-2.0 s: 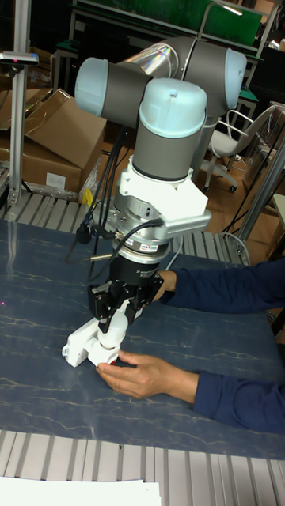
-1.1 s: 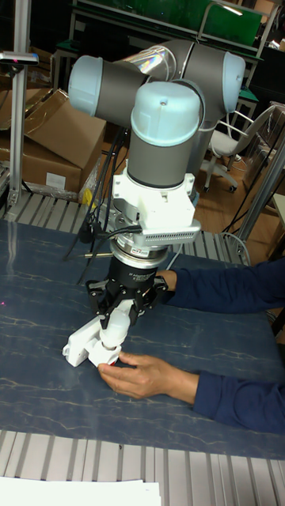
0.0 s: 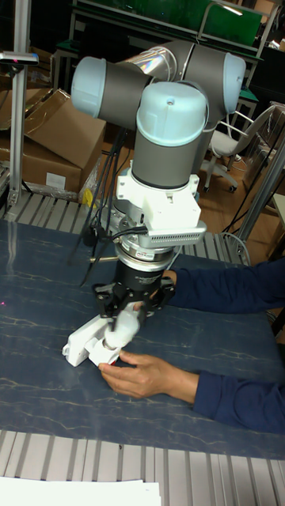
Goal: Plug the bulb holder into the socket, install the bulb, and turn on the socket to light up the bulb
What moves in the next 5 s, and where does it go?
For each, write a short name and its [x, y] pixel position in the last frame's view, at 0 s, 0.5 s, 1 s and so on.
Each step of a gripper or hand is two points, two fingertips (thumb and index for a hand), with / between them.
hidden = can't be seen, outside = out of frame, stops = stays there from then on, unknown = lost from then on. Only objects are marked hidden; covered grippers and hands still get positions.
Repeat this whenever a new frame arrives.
black two-finger gripper: [111, 331]/[141, 327] [116, 329]/[145, 324] [121, 327]/[150, 322] [130, 324]/[159, 319] [147, 319]/[174, 316] [149, 318]/[175, 316] [142, 319]/[165, 317] [135, 321]/[156, 318] [122, 326]/[143, 323] [116, 329]/[138, 325] [115, 330]/[138, 325]
hand on the right: [120, 353]/[99, 366] [120, 352]/[99, 365] [120, 351]/[99, 364] [120, 350]/[99, 363] [121, 349]/[100, 360] [122, 348]/[100, 356] [122, 345]/[101, 351] [122, 343]/[101, 346] [123, 342]/[103, 346] [124, 342]/[104, 347] [125, 342]/[105, 347]

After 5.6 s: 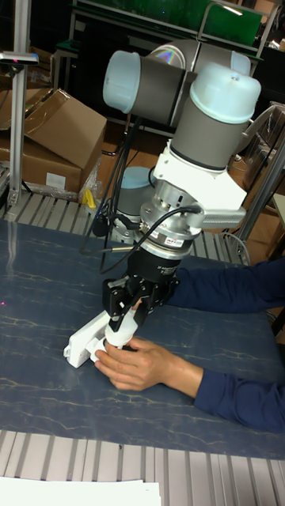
white light bulb: [121, 329] [122, 331] [123, 332] [124, 331] [125, 329] [126, 327] [127, 324] [130, 320] [139, 312] [134, 313] [122, 317]
black two-finger gripper: [114, 331]/[138, 325] [118, 330]/[144, 321] [120, 330]/[147, 319] [119, 332]/[144, 321] [117, 335]/[142, 322] [117, 334]/[142, 322] [118, 331]/[143, 320] [119, 327]/[145, 319] [125, 317]/[153, 316] [120, 318]/[148, 317] [110, 324]/[136, 319]
hand on the right: [126, 341]/[106, 347] [128, 342]/[106, 348] [129, 342]/[106, 347] [130, 341]/[107, 346] [130, 340]/[107, 345] [129, 342]/[106, 348] [126, 346]/[102, 355] [124, 349]/[99, 359] [124, 351]/[100, 358] [125, 346]/[100, 357] [127, 338]/[101, 357]
hand on the left: [134, 308]/[112, 303] [135, 308]/[113, 303] [135, 308]/[113, 303] [136, 308]/[114, 303] [136, 308]/[114, 303] [136, 308]/[114, 303] [136, 307]/[114, 302] [136, 307]/[114, 302] [136, 306]/[114, 301] [138, 307]/[115, 301] [140, 308]/[117, 301]

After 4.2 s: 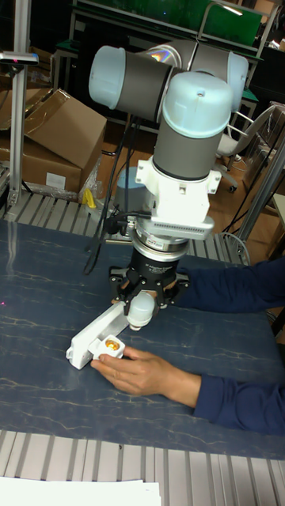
white light bulb: [141, 310] [129, 315] [127, 317] [138, 315] [140, 324] [142, 332] [140, 332] [139, 331] [140, 330] [139, 326] [136, 320]
white bulb holder with red switch: [108, 351] [109, 350] [109, 350] [106, 352] [106, 351] [105, 351] [105, 351] [106, 351] [107, 350] [110, 351] [115, 351]
white power strip: [108, 329] [109, 329] [109, 329] [107, 329] [107, 329] [107, 329] [107, 329] [107, 329] [107, 329] [110, 330] [114, 331]
black two-finger gripper: [126, 315]/[155, 315] [116, 320]/[143, 318] [115, 323]/[140, 317] [128, 323]/[151, 312] [137, 333]/[148, 318] [146, 344]/[146, 324] [142, 342]/[144, 323] [140, 340]/[144, 322] [139, 338]/[146, 320] [136, 335]/[146, 318] [131, 329]/[146, 314]
hand on the right: [124, 351]/[100, 357] [126, 342]/[101, 357] [130, 336]/[104, 350] [136, 333]/[110, 332] [145, 337]/[115, 337] [154, 342]/[121, 343] [152, 340]/[121, 343] [143, 343]/[115, 348] [126, 354]/[99, 361] [125, 355]/[99, 363] [130, 355]/[104, 363]
hand on the left: [136, 306]/[114, 301] [138, 307]/[116, 301] [139, 308]/[116, 301] [135, 308]/[114, 302] [135, 308]/[113, 302] [135, 308]/[113, 302] [135, 308]/[113, 302] [135, 308]/[113, 302] [136, 308]/[113, 302] [140, 309]/[115, 301] [146, 310]/[118, 300]

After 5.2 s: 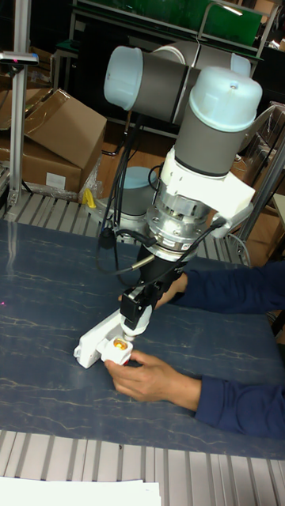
white light bulb: [136, 319] [133, 323] [128, 327] [124, 331] [124, 332] [124, 333] [124, 333] [122, 331] [121, 331] [120, 332] [120, 333]
white bulb holder with red switch: [116, 351] [116, 352] [114, 355] [112, 358] [111, 358] [111, 359] [110, 359] stops
white power strip: [114, 331] [115, 332] [114, 334] [112, 336] [111, 336] stops
black two-finger gripper: [130, 328]/[146, 313] [127, 332]/[143, 317] [122, 336]/[138, 321] [118, 340]/[134, 325] [121, 342]/[131, 325] [124, 344]/[129, 325] [127, 345]/[127, 325] [126, 342]/[125, 323] [125, 342]/[124, 323] [125, 344]/[124, 324] [124, 345]/[123, 326]
hand on the right: [131, 354]/[106, 363] [131, 355]/[106, 364] [130, 357]/[103, 367] [128, 359]/[100, 370] [127, 359]/[99, 370] [126, 360]/[99, 371] [126, 360]/[98, 372] [126, 360]/[98, 371] stops
hand on the left: [147, 310]/[119, 299] [150, 311]/[124, 301] [147, 313]/[123, 303] [145, 314]/[122, 304] [147, 309]/[123, 298] [149, 304]/[125, 292] [150, 302]/[125, 289] [145, 308]/[120, 302] [142, 311]/[118, 307] stops

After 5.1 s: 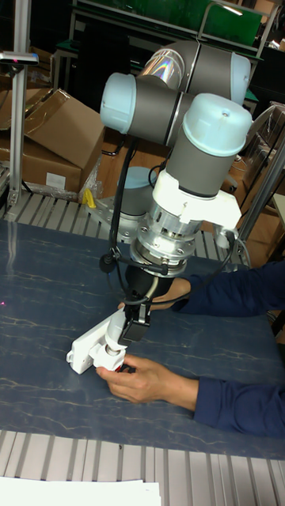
black two-finger gripper: [124, 345]/[123, 326] [123, 346]/[122, 326] [123, 347]/[122, 327] [122, 347]/[122, 327] [121, 347]/[122, 327] [121, 347]/[122, 327] [120, 347]/[122, 327] [119, 347]/[122, 327] stops

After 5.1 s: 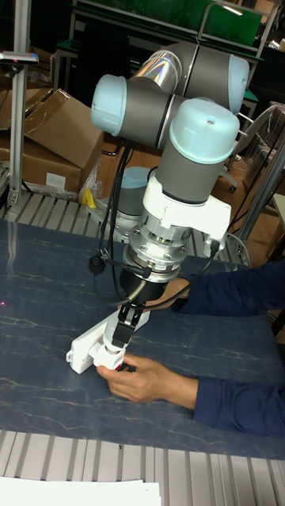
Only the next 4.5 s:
black two-finger gripper: [117, 346]/[124, 327] [116, 346]/[124, 327] [116, 346]/[125, 327] [114, 346]/[125, 327] [113, 345]/[126, 327] [112, 345]/[127, 327] [112, 344]/[128, 327] [111, 343]/[129, 327] stops

